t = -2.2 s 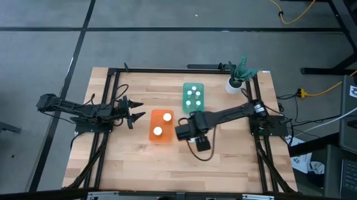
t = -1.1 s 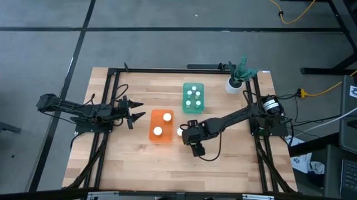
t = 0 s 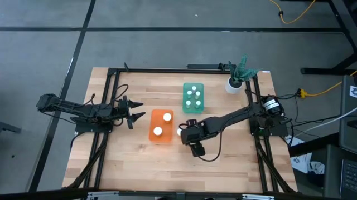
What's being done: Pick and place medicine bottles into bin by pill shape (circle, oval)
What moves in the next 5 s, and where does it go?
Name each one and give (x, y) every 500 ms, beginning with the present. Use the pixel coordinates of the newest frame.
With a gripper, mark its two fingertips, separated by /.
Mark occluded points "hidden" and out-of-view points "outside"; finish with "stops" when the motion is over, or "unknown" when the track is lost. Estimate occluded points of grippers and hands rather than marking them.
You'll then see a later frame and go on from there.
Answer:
right gripper: (190, 132)/(194, 146) (190, 135)/(193, 143) (190, 135)/(192, 142) (185, 132)/(187, 139) (173, 126)/(175, 133) (167, 126)/(170, 133) (166, 128)/(168, 136) (166, 130)/(169, 138) (175, 126)/(179, 136) (180, 125)/(183, 137) (187, 122)/(189, 134)

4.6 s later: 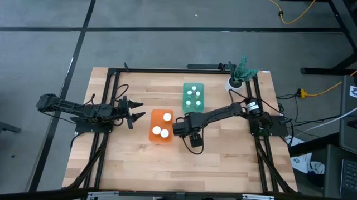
white-capped medicine bottle: hidden (181, 132) (181, 132) (178, 134) (178, 134) hidden (162, 120) stops
right gripper: (181, 125)/(184, 137) (188, 122)/(191, 134) (183, 123)/(186, 136) (179, 128)/(181, 137) (177, 128)/(179, 136) (174, 123)/(175, 131) (162, 116)/(164, 123) (159, 115)/(160, 122) (160, 115)/(161, 123) (160, 108)/(161, 120) (167, 104)/(168, 117)

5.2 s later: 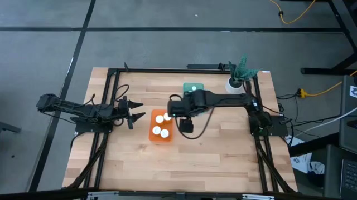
right gripper: (172, 103)/(173, 117) (191, 102)/(191, 115) (209, 102)/(209, 114) (215, 102)/(215, 114) (213, 105)/(213, 117) (220, 102)/(220, 114) (229, 98)/(230, 110) (233, 98)/(234, 110) (229, 104)/(230, 115) (224, 110)/(226, 121) (223, 112)/(225, 122)

